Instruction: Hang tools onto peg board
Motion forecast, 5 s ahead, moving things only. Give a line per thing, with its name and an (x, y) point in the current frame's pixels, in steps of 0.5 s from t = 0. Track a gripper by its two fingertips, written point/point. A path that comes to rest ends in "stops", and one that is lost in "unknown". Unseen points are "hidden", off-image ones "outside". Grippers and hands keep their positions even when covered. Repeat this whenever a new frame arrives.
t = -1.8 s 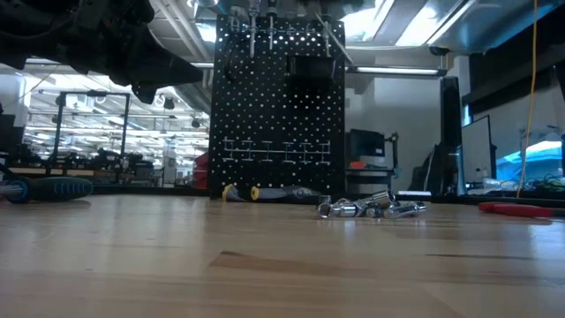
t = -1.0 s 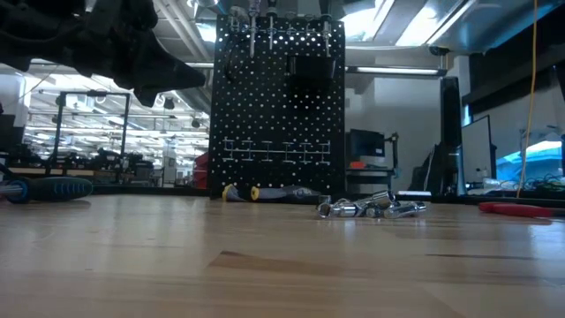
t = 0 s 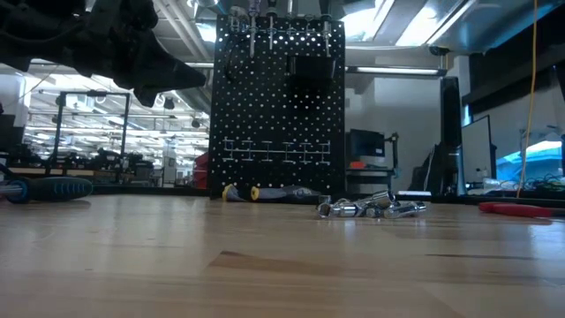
black-handled screwdriver: (290, 4) (290, 6) (290, 8) (290, 10) (289, 12) (288, 14) (289, 15) stops
robot's right gripper: outside outside outside outside outside outside/(289, 1) outside outside outside outside (300, 9)/(313, 11)

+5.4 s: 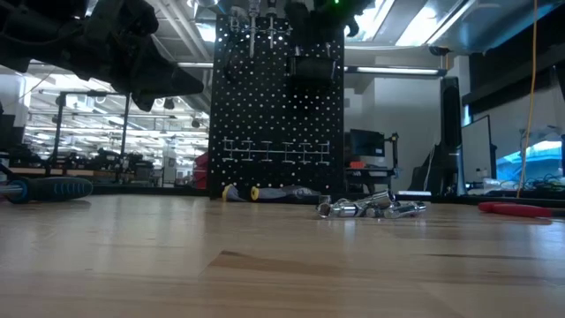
chrome socket: (325, 210) (320, 210) (309, 210) (294, 210) (271, 209) (243, 208) (212, 207) (179, 206) (145, 205) (108, 204) (68, 203)
robot's left gripper: (202, 88)/(202, 88) (202, 88)/(202, 88) (202, 89)/(202, 88) (202, 89)/(202, 89) (202, 89)/(202, 89) (203, 92)/(203, 91) (202, 126)/(204, 114) (172, 97)/(182, 81) (70, 127)/(86, 123) (32, 169)/(53, 174) (49, 188)/(71, 193)
robot's right gripper: (291, 46)/(305, 47) (289, 47)/(302, 49) (281, 49)/(295, 51) (288, 43)/(301, 45) (297, 5)/(308, 11) (328, 51)/(329, 60) (345, 100)/(347, 106) (355, 108)/(350, 112) stops

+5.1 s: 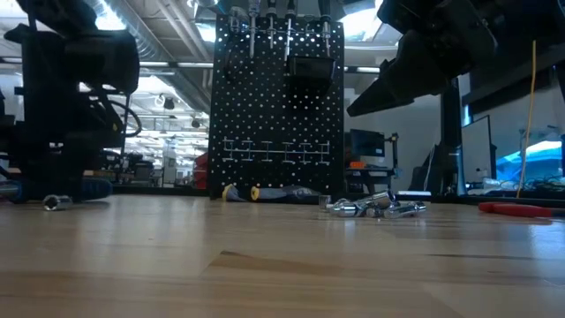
teal and black screwdriver: (55, 189) (58, 189) (62, 190) (64, 190) (65, 188) (81, 157) (103, 105) (140, 76) (208, 35) (227, 34) (242, 33)
chrome socket: (57, 202) (34, 202) hidden hidden hidden (4, 203) (11, 203) stops
robot's left gripper: (48, 195)/(70, 199) (56, 198)/(73, 202) (71, 200)/(90, 201) (76, 199)/(87, 201) (72, 197)/(82, 199) (102, 166)/(109, 165) (137, 115)/(141, 111) (189, 71)/(191, 63) outside outside outside
robot's right gripper: (356, 106)/(351, 112) (355, 104)/(350, 111) (355, 105)/(350, 112) (356, 105)/(350, 112) (358, 108)/(352, 114) (359, 112)/(354, 117) (360, 113)/(355, 119) (357, 109)/(353, 115) (310, 12)/(314, 35) outside outside

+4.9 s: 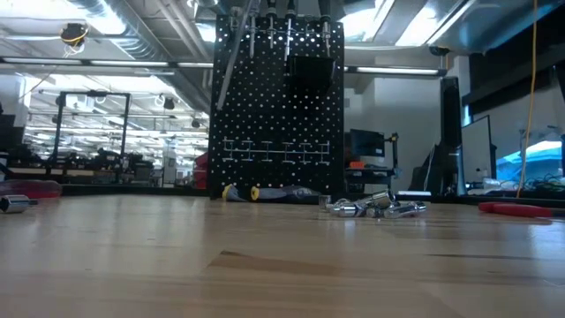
teal and black screwdriver: (241, 34) (245, 32) (250, 35) hidden (311, 4) (311, 4) (311, 4) (311, 5) (311, 7) (310, 10) (310, 16)
robot's left gripper: outside outside outside outside (217, 1)/outside stops

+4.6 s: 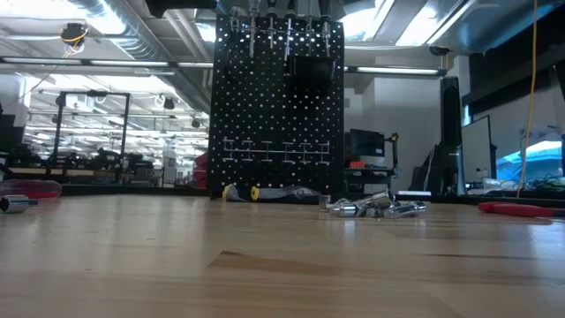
teal and black screwdriver: (310, 11) (310, 18) (309, 21) stops
robot's left gripper: (217, 4)/outside (217, 4)/outside (216, 4)/outside (216, 5)/outside (215, 8)/outside (226, 21)/(227, 3) (195, 68)/(199, 52) (92, 133)/(110, 134) (55, 149)/(67, 163) (26, 178)/(37, 189) (29, 178)/(40, 188)
robot's right gripper: outside outside outside outside outside outside (385, 55)/(385, 58) (371, 103)/(367, 107) (374, 109)/(369, 112) stops

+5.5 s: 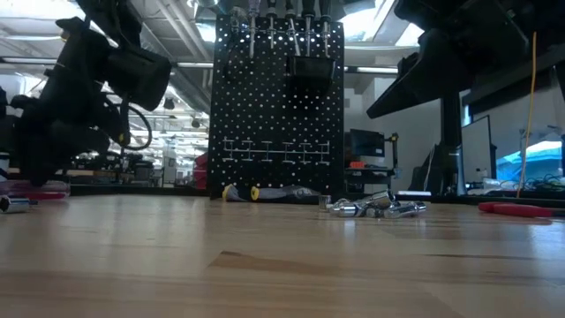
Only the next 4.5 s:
red and clear screwdriver: (31, 189) (33, 190) (40, 187) (66, 147) (138, 108) (215, 53) (245, 29) (253, 34) (260, 29) (267, 25)
robot's left gripper: (25, 170)/(35, 181) (19, 196)/(27, 204) (34, 188)/(37, 193) (100, 145)/(104, 145) (172, 98)/(175, 92) (234, 22)/(235, 12) outside outside outside outside
robot's right gripper: (379, 110)/(371, 115) (379, 110)/(371, 115) (380, 111)/(372, 117) (379, 111)/(372, 116) (382, 108)/(372, 116) (323, 48)/(325, 67) (296, 3)/(299, 27) (285, 13)/(286, 37) (286, 22)/(287, 44) (275, 22)/(274, 41)

